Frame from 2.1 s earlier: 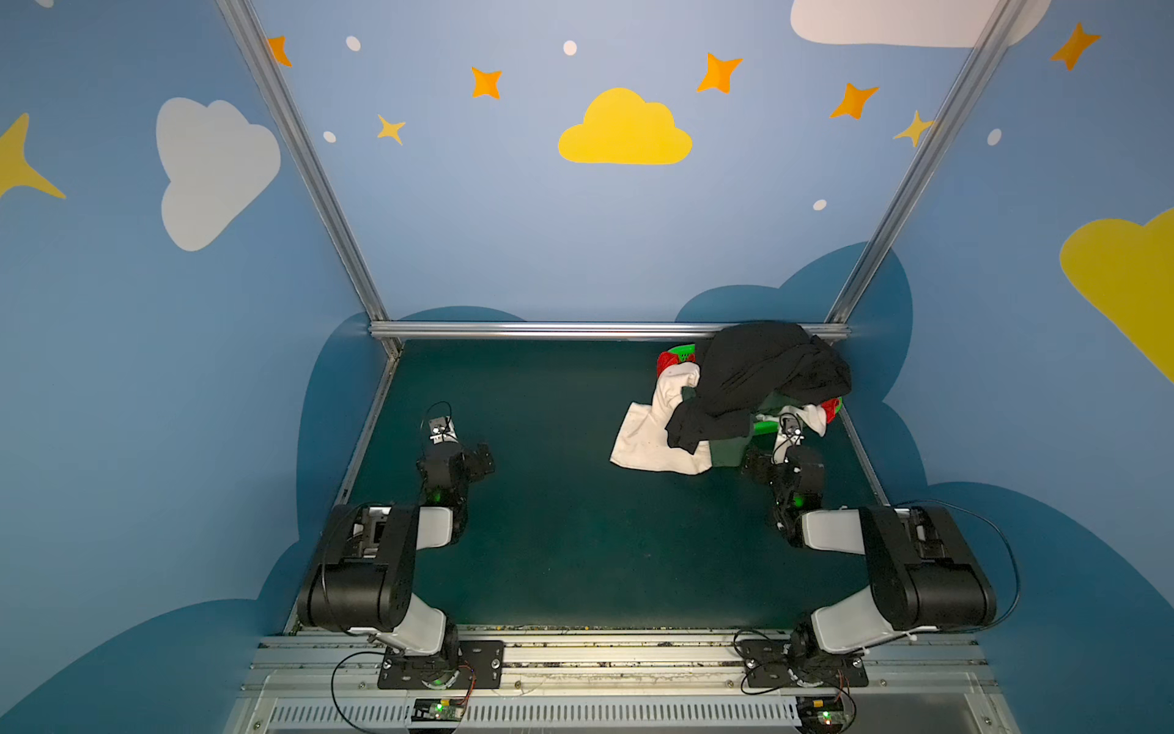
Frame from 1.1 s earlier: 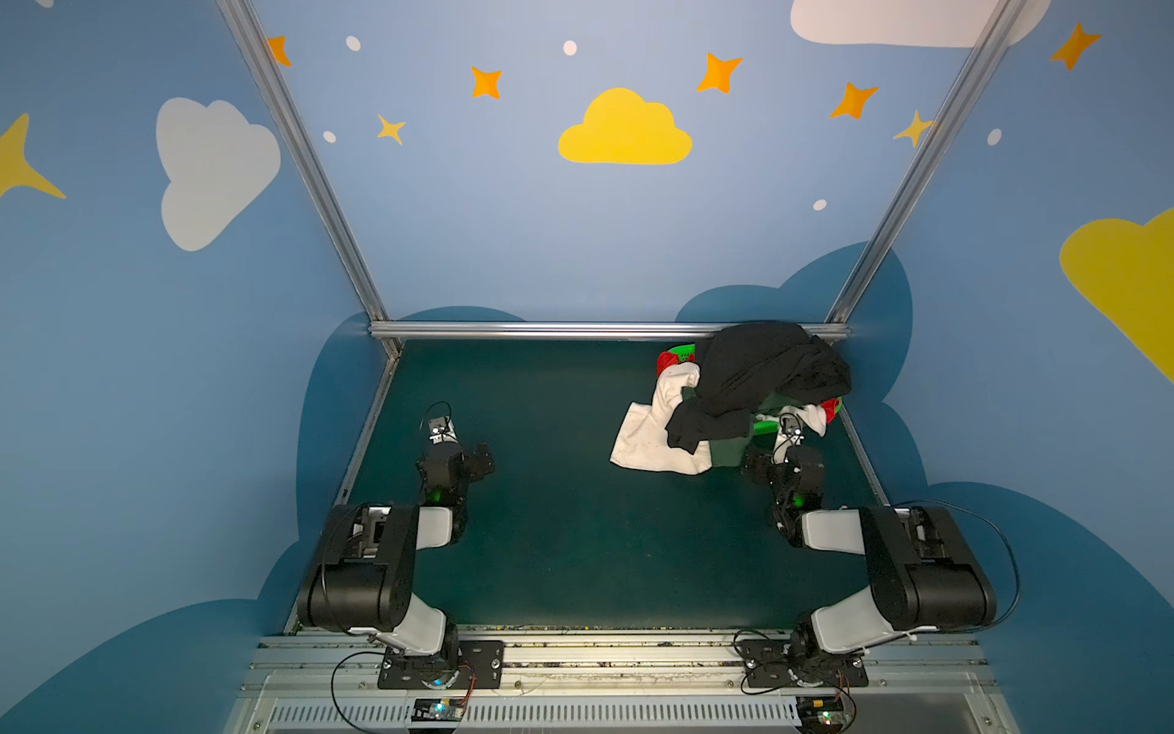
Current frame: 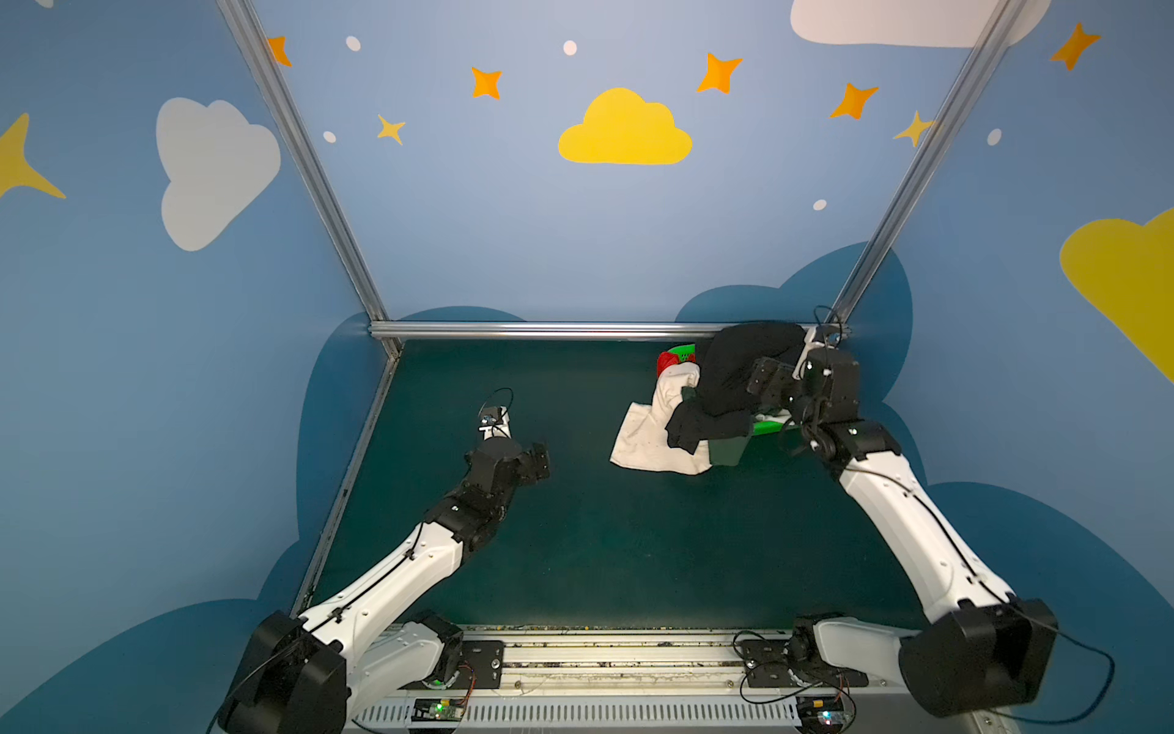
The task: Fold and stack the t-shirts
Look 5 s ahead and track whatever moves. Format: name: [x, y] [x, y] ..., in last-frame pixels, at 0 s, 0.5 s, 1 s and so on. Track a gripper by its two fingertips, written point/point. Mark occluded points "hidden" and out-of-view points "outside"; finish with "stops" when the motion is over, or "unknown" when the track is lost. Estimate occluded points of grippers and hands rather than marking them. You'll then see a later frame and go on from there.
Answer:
black t-shirt: [752, 376] [752, 376] [708, 388] [664, 399] [620, 411] [591, 463] [580, 484] [566, 488] [531, 494] [512, 494] [504, 493]
white t-shirt: [662, 428] [662, 428] [662, 428] [662, 428] [662, 428] [666, 422] [668, 420] [668, 420] [667, 422] [676, 438] [708, 472]
left gripper: [543, 444]/[548, 475] [561, 442]/[561, 477] [552, 440]/[554, 476] [542, 439]/[547, 475] [532, 437]/[539, 473] [563, 437]/[568, 475] [573, 445]/[576, 477] [550, 459]/[548, 480] [500, 461]/[491, 478] [479, 452]/[468, 472] [471, 454]/[460, 473]
right gripper: [758, 360]/[748, 391] [732, 349]/[726, 371] [698, 347]/[695, 365] [663, 345]/[663, 360] [629, 343]/[631, 354] [723, 373]/[716, 395] [767, 401]/[758, 421] [771, 418]/[764, 432] [757, 412]/[751, 428] [750, 406]/[747, 423] [769, 401]/[767, 417]

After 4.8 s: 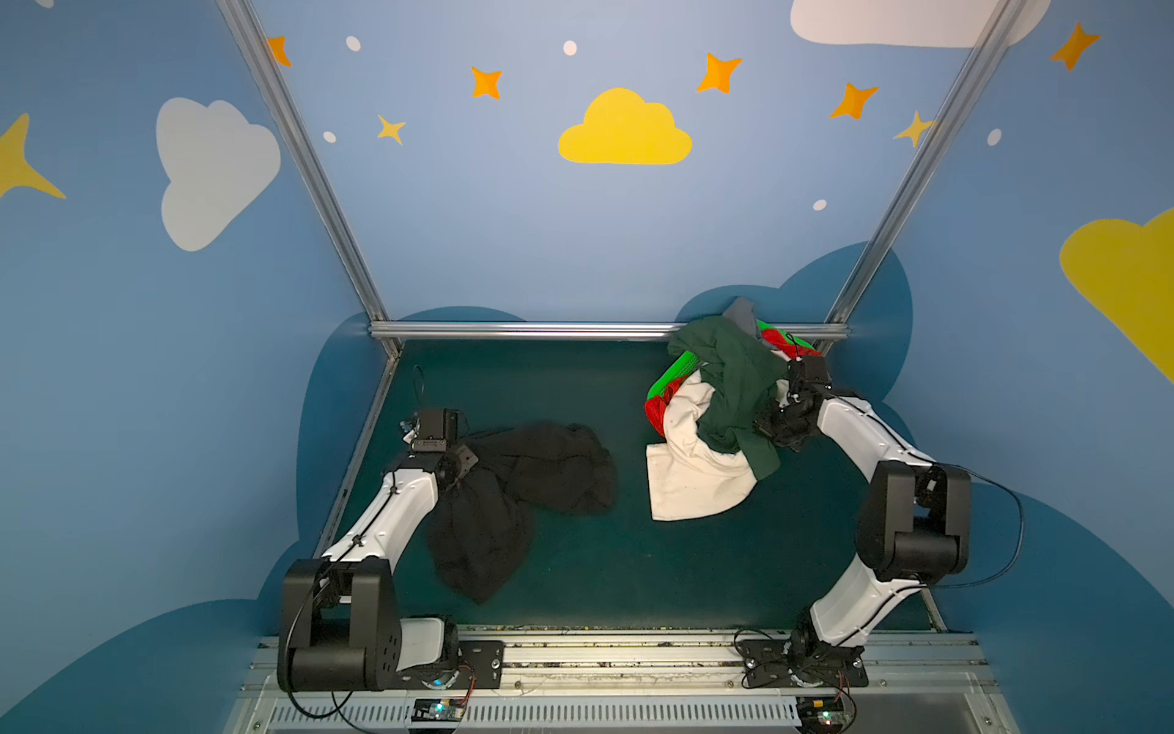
black t-shirt: [506, 494] [501, 492] [510, 494] [516, 494] [521, 491] [528, 490] [536, 490] [537, 490] [537, 489] [559, 483] [575, 481]
white t-shirt: [695, 461] [726, 490] [726, 490] [726, 490] [767, 486] [794, 481] [811, 475] [816, 469] [819, 468] [820, 474] [820, 479]
dark green t-shirt: [734, 384] [756, 404] [758, 406] [758, 406] [767, 387] [773, 381] [779, 383] stops
green laundry basket with clothes: [737, 391] [754, 398] [754, 398] [754, 398] [768, 400] [778, 399] [786, 398] stops
left gripper: [473, 453]/[462, 473] [468, 455]/[457, 473] [481, 459]/[468, 477] [488, 461]/[475, 479] [493, 458]/[480, 478] [507, 450]/[501, 472] [526, 437]/[533, 462] [510, 461]/[519, 487] [506, 474]/[514, 499] [517, 462]/[525, 488] [521, 508]/[529, 534]
right gripper: [765, 411]/[763, 428] [776, 385]/[772, 402] [693, 380]/[692, 400] [664, 376]/[664, 398] [688, 398]/[689, 419] [700, 405]/[701, 427] [704, 401]/[704, 426] [672, 446]/[675, 468] [651, 456]/[654, 473] [682, 436]/[683, 450] [698, 421]/[694, 443]

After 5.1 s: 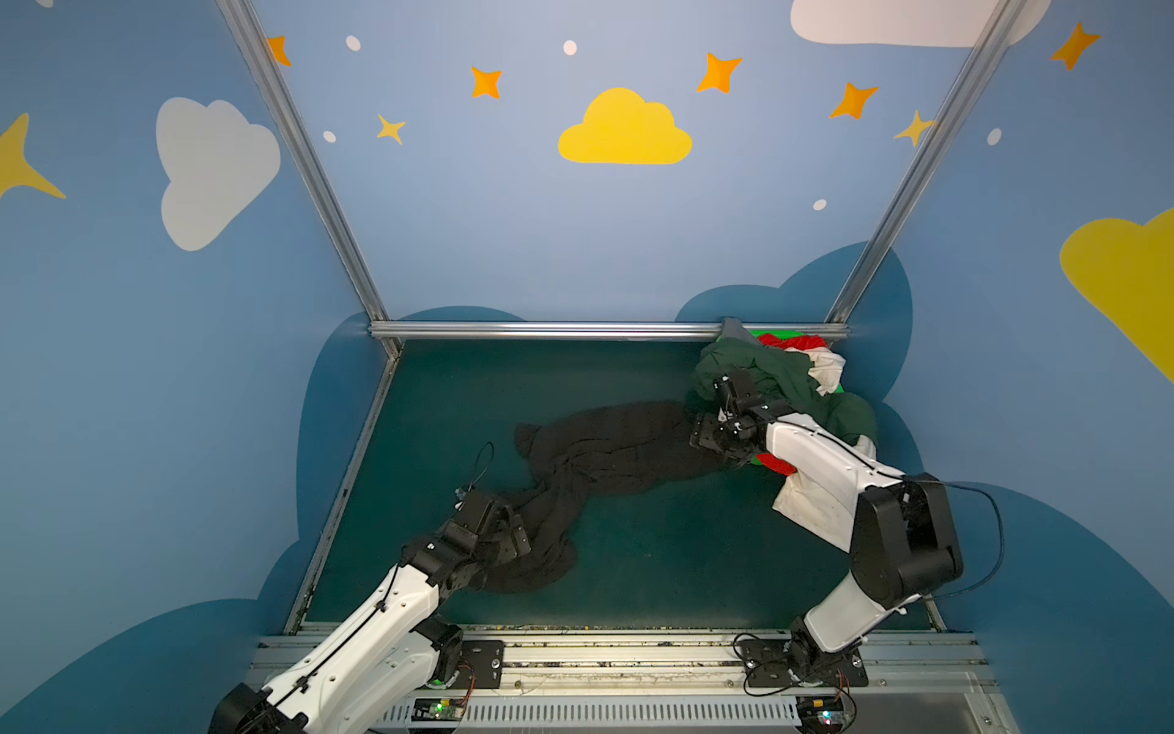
black t-shirt: [576, 481] [579, 479] [582, 477] [585, 475] [585, 475] [585, 475] [585, 462] [581, 410] [571, 396] [591, 483] [592, 485]
left gripper: [521, 525]/[528, 550] [514, 538]/[522, 559] [513, 539]/[514, 557] [512, 539]/[508, 554] [514, 539]/[508, 552] [514, 537]/[508, 548] [513, 493]/[508, 504] [495, 353]/[493, 364] [453, 367]/[453, 378] [410, 399]/[407, 410] [476, 376]/[480, 393]
right gripper: [697, 420]/[692, 444] [645, 438]/[645, 462] [651, 437]/[651, 461] [660, 433]/[660, 457] [642, 432]/[643, 455] [635, 436]/[638, 456] [638, 421]/[642, 432] [667, 340]/[668, 351] [733, 366]/[733, 377] [771, 369]/[769, 380] [695, 349]/[695, 365]

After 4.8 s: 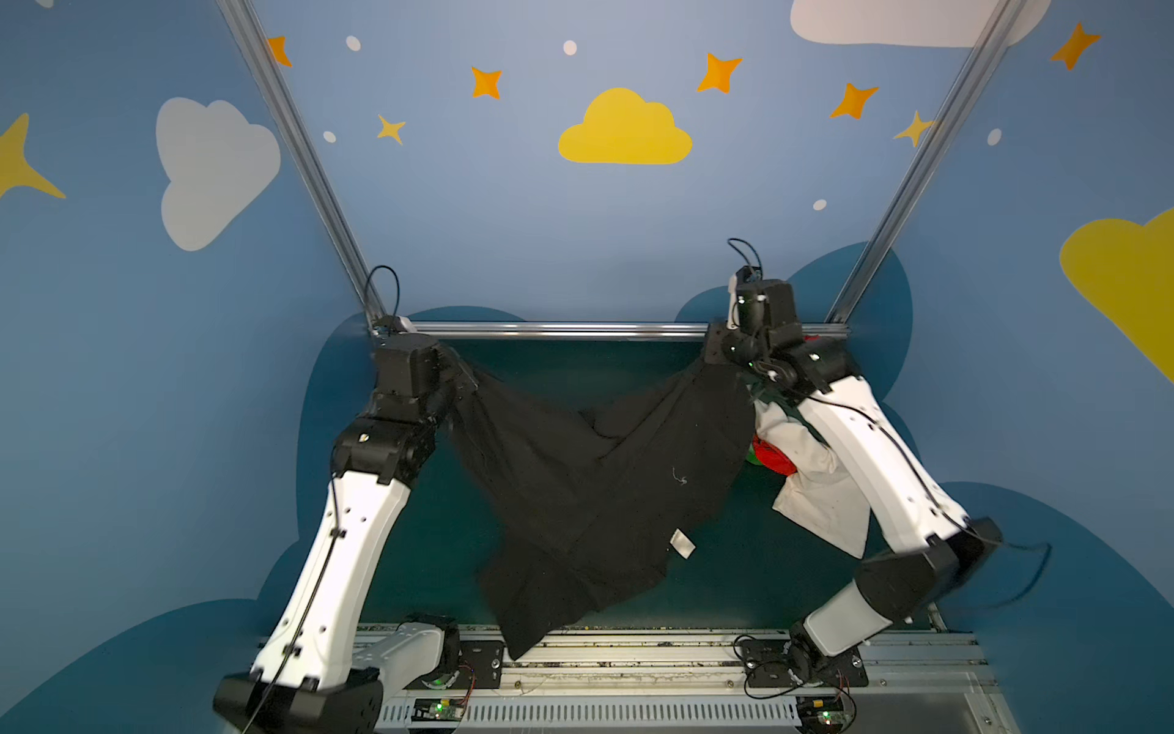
left gripper: [466, 378]/[464, 389] [488, 374]/[497, 398] [535, 409]/[542, 435] [591, 459]/[591, 483] [590, 473]/[587, 493] [589, 482]/[584, 499] [596, 488]/[589, 503] [596, 494]/[589, 508] [579, 464]/[573, 479] [549, 372]/[548, 390] [551, 407]/[549, 426]
right gripper: [714, 341]/[714, 352] [674, 357]/[674, 380] [665, 409]/[665, 434] [668, 473]/[666, 497] [661, 477]/[661, 499] [657, 478]/[658, 497] [661, 483]/[663, 499] [666, 488]/[668, 501] [673, 492]/[675, 504] [692, 493]/[694, 506] [709, 492]/[711, 505]

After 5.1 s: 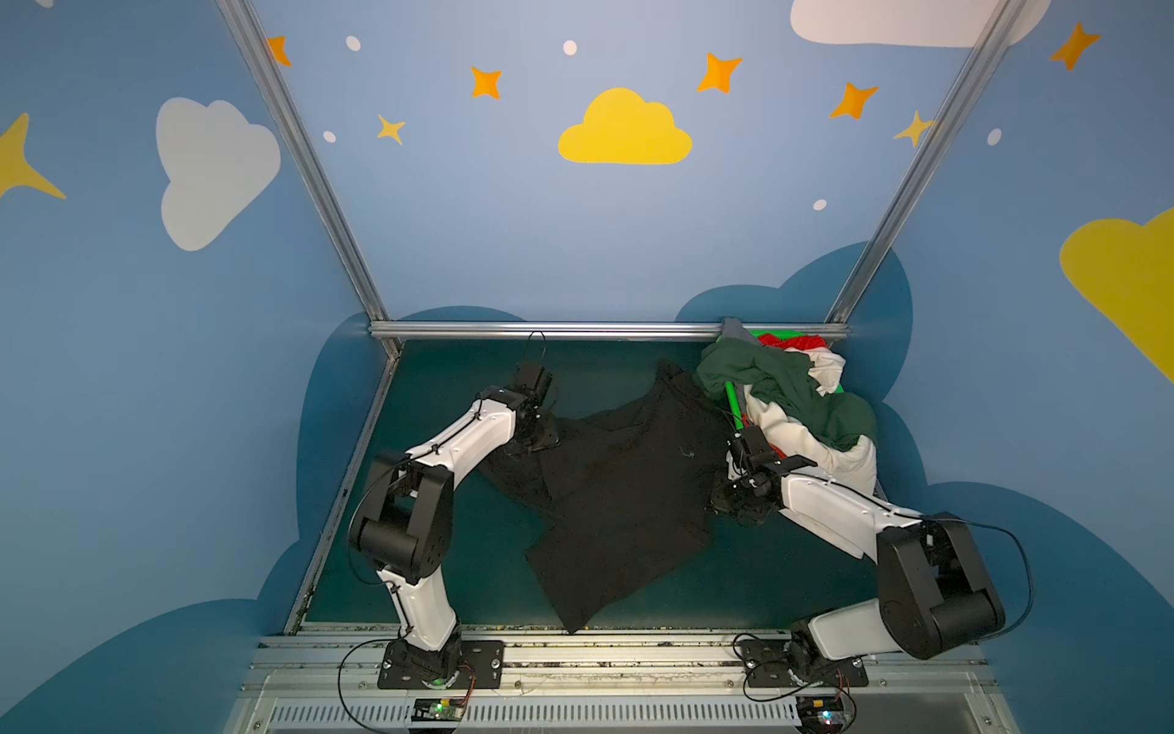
black t-shirt: [616, 490] [618, 490] [620, 490] [620, 490] [620, 490] [614, 486] [607, 478] [599, 470] stops
left gripper: [554, 429]/[552, 448] [568, 442]/[564, 458] [573, 441]/[570, 458] [579, 446]/[573, 461] [578, 445]/[573, 459] [558, 413]/[553, 425] [537, 377]/[531, 387] [524, 352]/[516, 360] [519, 337]/[514, 344] [526, 341]/[518, 359] [524, 373]/[520, 392]
right gripper: [714, 492]/[715, 505] [715, 490]/[717, 503] [715, 490]/[717, 503] [715, 490]/[717, 503] [715, 492]/[717, 505] [715, 495]/[717, 508] [714, 489]/[716, 502] [712, 478]/[714, 490] [710, 469]/[712, 482] [697, 461]/[696, 487] [683, 477]/[683, 501]

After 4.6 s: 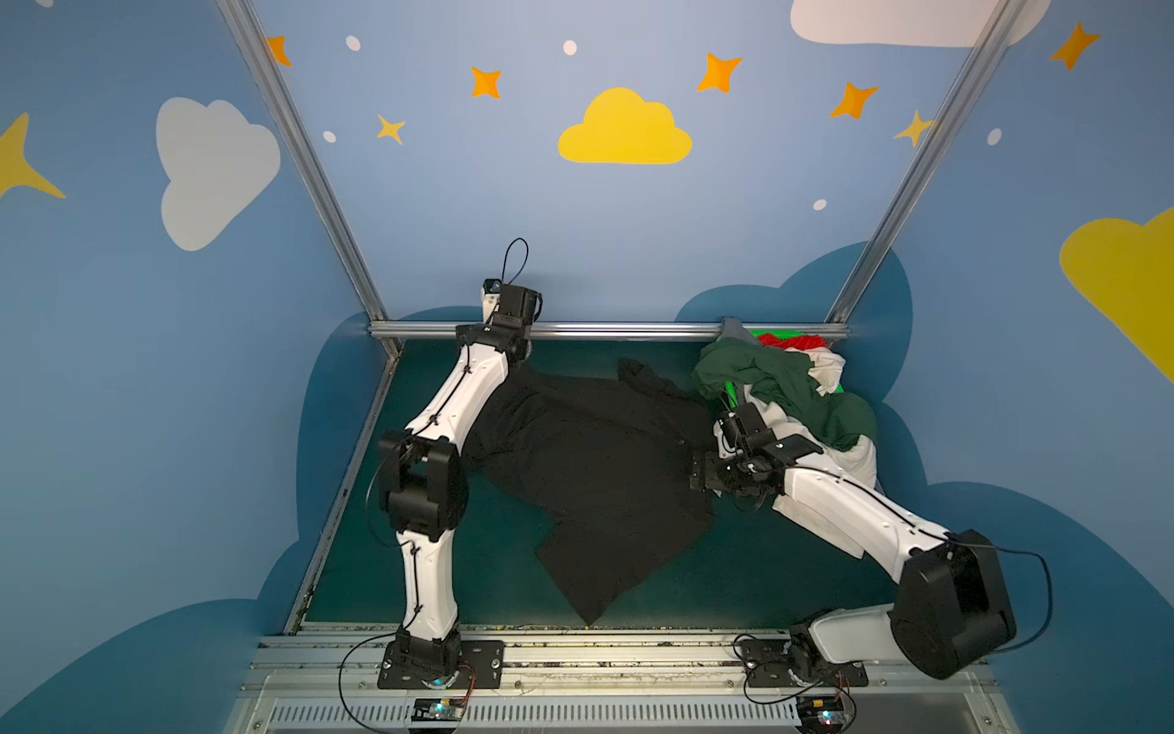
black t-shirt: [598, 472] [598, 472] [598, 472] [607, 467] [609, 466] [609, 466] [609, 466] [619, 466] [626, 466] stops
left gripper: [528, 343]/[519, 363] [522, 380]/[520, 399] [517, 417]/[521, 435] [516, 429]/[521, 447] [528, 453]/[536, 473] [539, 457]/[543, 477] [536, 451]/[539, 470] [529, 447]/[534, 467] [535, 442]/[539, 461] [525, 426]/[519, 441] [514, 412]/[507, 425]
right gripper: [693, 459]/[692, 488] [680, 481]/[681, 505] [667, 504]/[670, 521] [691, 495]/[695, 510] [710, 486]/[712, 508] [660, 516]/[662, 538] [657, 516]/[660, 530] [688, 513]/[692, 526] [708, 509]/[711, 522] [721, 502]/[725, 515] [729, 499]/[732, 512]

